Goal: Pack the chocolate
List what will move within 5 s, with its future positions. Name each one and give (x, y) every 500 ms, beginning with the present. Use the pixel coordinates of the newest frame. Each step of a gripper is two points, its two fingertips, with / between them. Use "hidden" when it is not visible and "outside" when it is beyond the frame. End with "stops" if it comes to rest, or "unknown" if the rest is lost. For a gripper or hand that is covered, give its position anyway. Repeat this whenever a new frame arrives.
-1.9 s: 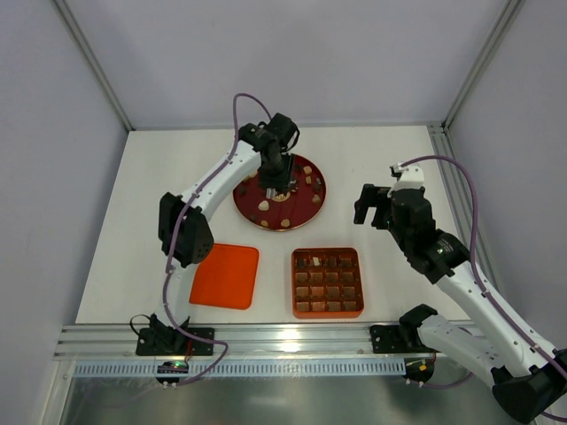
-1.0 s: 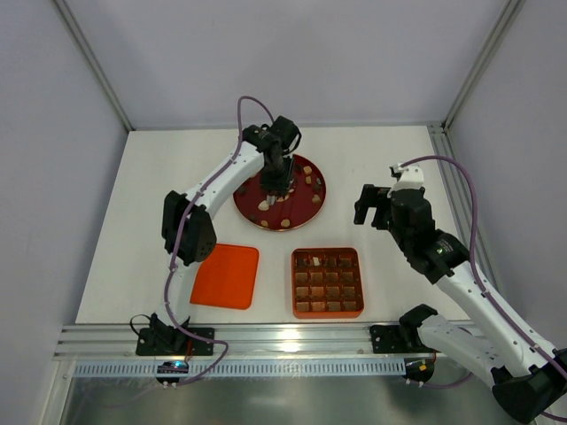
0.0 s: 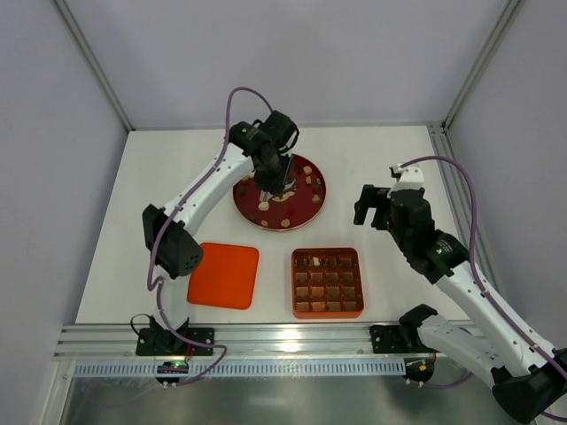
metal tongs: (278, 190) (304, 214) (321, 240) (330, 254) (333, 256) (333, 255) (308, 219) (273, 194) (258, 189) stops
round white chocolate: hidden (329, 212) (342, 232) (350, 248) (351, 251) (348, 259) stops
robot's left gripper: (274, 195)/(281, 197) (294, 216)/(302, 220) (313, 247)/(321, 252) (323, 259)/(331, 264) (324, 259)/(333, 265) (323, 259)/(333, 265) (306, 227)/(317, 232) (257, 189)/(268, 191) (247, 195)/(259, 197) stops

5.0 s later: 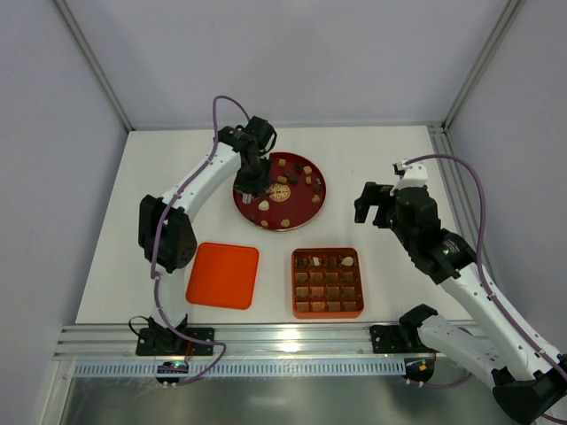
metal tongs: (258, 189) (260, 190) (265, 194) (266, 194) (264, 193) (265, 194) (267, 196) (269, 198) (269, 194) (269, 192) (276, 202)
brown chocolate piece: (265, 189) (270, 191) (278, 197) (279, 198) (279, 198) (280, 199) (281, 199) (282, 199) (281, 196) (282, 192) (292, 196)
robot's left gripper: (250, 196)/(261, 198) (254, 198)/(263, 200) (261, 201)/(271, 203) (259, 202)/(271, 204) (258, 201)/(269, 204) (260, 204)/(269, 206) (261, 204)/(271, 207) (263, 205)/(272, 208) (264, 201)/(271, 203) (265, 200)/(272, 202) (271, 208)/(278, 211)

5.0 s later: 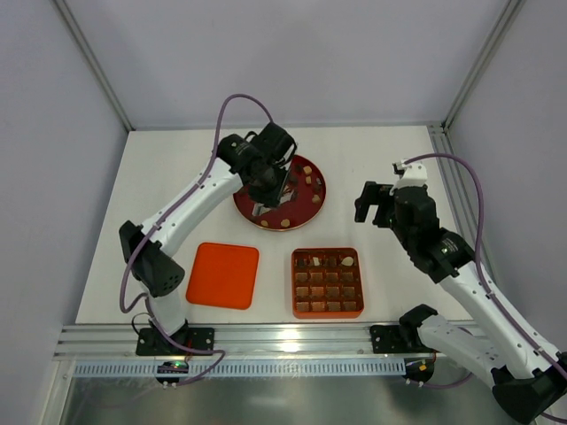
metal tongs: (276, 201) (282, 226) (280, 246) (278, 267) (277, 274) (276, 275) (277, 275) (281, 264) (265, 224) (248, 198) (239, 186)
brown chocolate piece: (291, 195) (305, 215) (304, 237) (303, 260) (302, 268) (301, 272) (301, 275) stops
robot's left gripper: (270, 207)/(277, 209) (274, 231)/(281, 234) (266, 262)/(273, 266) (268, 276)/(275, 280) (268, 278)/(275, 283) (268, 279)/(276, 284) (268, 279)/(277, 285) (275, 269)/(284, 275) (258, 230)/(269, 234) (239, 206)/(250, 208) (229, 192)/(240, 194)

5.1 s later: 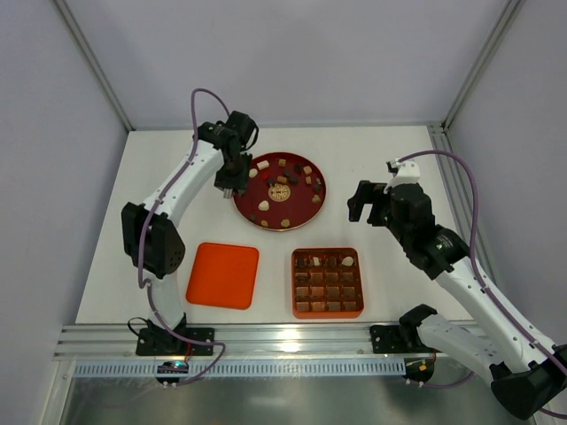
metal tongs: (237, 184) (237, 184) (237, 186) (237, 185) (239, 183) (252, 189) (278, 219) (293, 258) (295, 275) stops
dark chocolate piece: (242, 189) (242, 189) (242, 189) (242, 189) (244, 187) (262, 187) (295, 210) (313, 250) (316, 270) (317, 274) (318, 276)
robot's left gripper: (229, 192)/(240, 194) (227, 192)/(238, 194) (229, 194)/(239, 195) (231, 194)/(239, 195) (233, 189)/(240, 190) (246, 193)/(253, 195) (272, 220)/(279, 223) (286, 264)/(293, 268) (290, 278)/(297, 283) stops

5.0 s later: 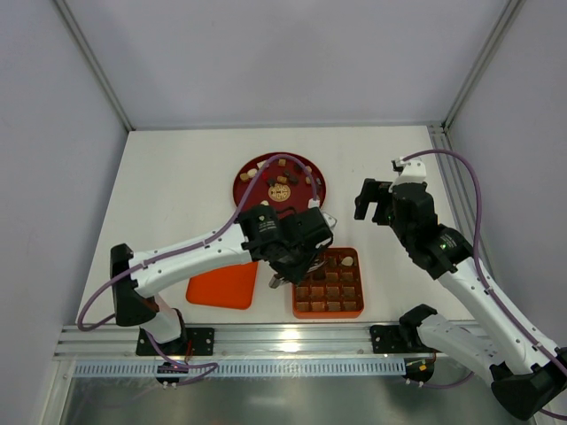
metal tongs: (298, 273) (230, 183) (195, 174) (194, 178) stops
orange square lid: (222, 275) (222, 275) (222, 275) (222, 275) (222, 275) (222, 275) (222, 275) (222, 275) (222, 275) (224, 273) (237, 259)
robot's left gripper: (290, 273)/(299, 279) (230, 184)/(240, 184) (189, 184)/(202, 181) (189, 195)/(209, 190) (184, 184)/(208, 178) (182, 189)/(203, 184) (198, 234)/(213, 232) (244, 254)/(258, 254) (250, 266)/(260, 267) (256, 268)/(257, 269) (271, 247)/(271, 247)
robot's right gripper: (358, 199)/(392, 200) (353, 201)/(386, 201) (351, 200)/(384, 200) (351, 203)/(384, 202) (350, 203)/(383, 203) (350, 205)/(383, 203) (344, 214)/(375, 211) (343, 217)/(374, 214) (335, 225)/(363, 222) (314, 236)/(338, 233) (295, 249)/(315, 247)

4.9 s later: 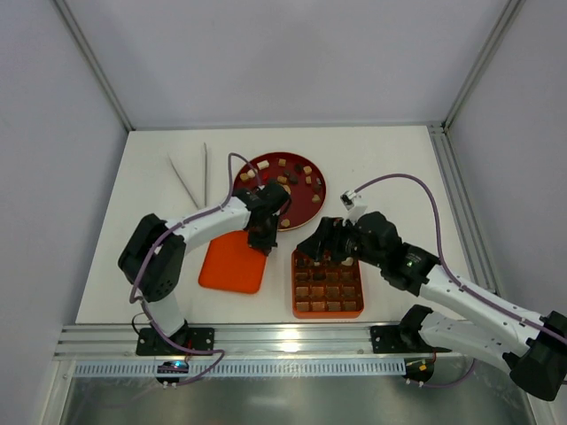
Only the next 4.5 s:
orange square lid: (235, 260) (244, 253) (247, 254) (249, 253) (252, 251) (277, 218) (297, 196) (305, 189) (307, 186) (308, 182)
robot's left gripper: (267, 254)/(267, 254) (274, 242)/(275, 242) (277, 239)/(277, 239) (279, 236)/(279, 236) (271, 227)/(284, 225) (242, 179)/(264, 183) (268, 205)/(291, 231) (296, 199)/(316, 229) (311, 196)/(318, 209) (319, 196)/(319, 198)
robot's right gripper: (298, 246)/(319, 243) (283, 252)/(299, 253) (275, 253)/(286, 256) (262, 250)/(271, 252) (266, 251)/(268, 252) (285, 224)/(287, 226) (310, 202)/(312, 203) (323, 187)/(325, 188) stops

